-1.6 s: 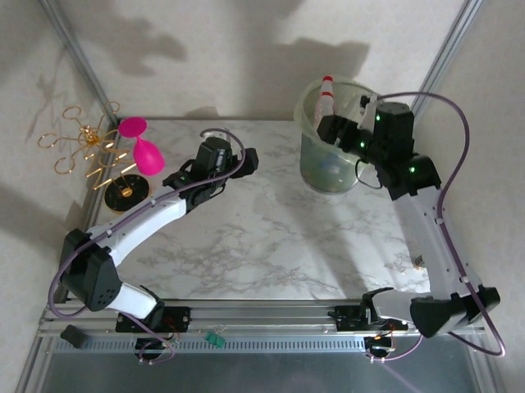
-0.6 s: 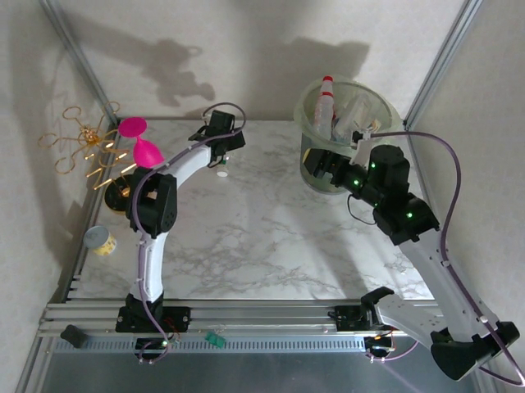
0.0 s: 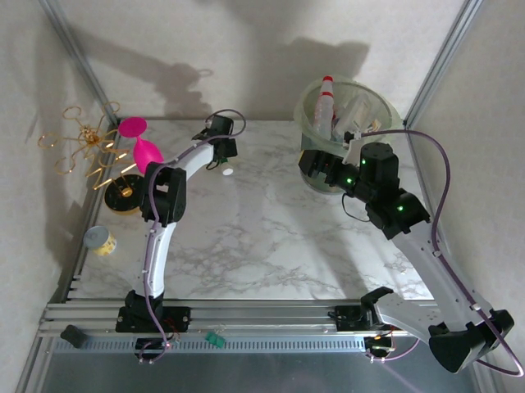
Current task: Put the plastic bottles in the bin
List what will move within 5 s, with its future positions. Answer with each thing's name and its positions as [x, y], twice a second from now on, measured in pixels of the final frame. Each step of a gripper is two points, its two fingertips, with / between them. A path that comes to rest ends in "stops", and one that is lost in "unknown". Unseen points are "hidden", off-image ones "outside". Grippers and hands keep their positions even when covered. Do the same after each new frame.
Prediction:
clear bottle with green label: [221, 149] [226, 150] [235, 154] [259, 169] [272, 174] [279, 174] [299, 143] [344, 108] [368, 93] [359, 94] [348, 97]
robot's left gripper: [210, 152]/[230, 149] [218, 153]/[229, 152] [241, 148]/[253, 146] [260, 160]/[271, 162] [273, 165]/[286, 172] [280, 168]/[293, 176] [270, 159]/[297, 175] [247, 151]/[278, 167] [250, 162]/[279, 176] stops
robot's right gripper: [301, 156]/[323, 162] [301, 154]/[323, 160] [308, 156]/[331, 160] [300, 152]/[324, 155] [281, 159]/[297, 162] [278, 154]/[289, 158] [288, 135]/[299, 140] [358, 81]/[366, 93] [388, 57]/[396, 71] [361, 73]/[371, 85] [356, 74]/[369, 87]

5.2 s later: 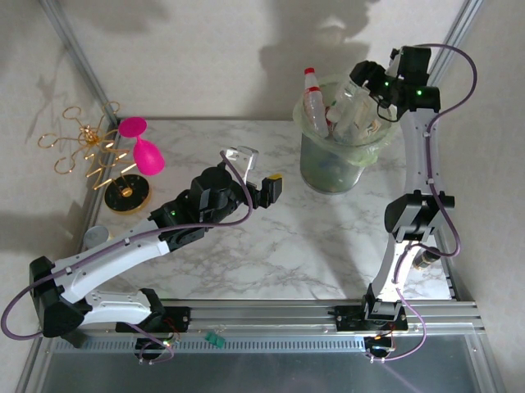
clear bottle with green label: [346, 97] [341, 95] [337, 93] [335, 95] [336, 96] [341, 96] [343, 92] [345, 88] stops
robot's left gripper: [249, 163]/[279, 175] [249, 163]/[279, 175] [249, 164]/[279, 176] [246, 162]/[277, 173] [243, 161]/[274, 171] [242, 161]/[274, 171] [242, 160]/[273, 170] [240, 159]/[271, 169] [237, 158]/[268, 166] [239, 158]/[271, 166] [219, 157]/[253, 163]
robot's right gripper: [355, 75]/[371, 90] [352, 82]/[365, 92] [343, 91]/[352, 95] [346, 77]/[362, 85] [336, 78]/[352, 88] [350, 81]/[363, 90] [348, 86]/[363, 94] [337, 93]/[344, 96] [322, 101]/[329, 103] [325, 83]/[352, 89] [338, 149]/[369, 145]

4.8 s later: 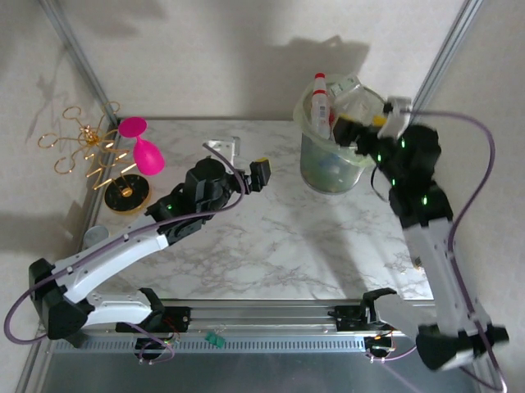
robot's left gripper: [232, 155]/[264, 159] [212, 169]/[245, 175] [159, 185]/[188, 178] [148, 184]/[176, 174] [143, 171]/[172, 163] [145, 190]/[173, 182] stops
robot's right gripper: [340, 117]/[372, 118] [330, 167]/[359, 166] [338, 165]/[367, 172] [365, 177]/[392, 188] [371, 184]/[397, 195] [355, 180]/[382, 185] [352, 188]/[380, 191] stops

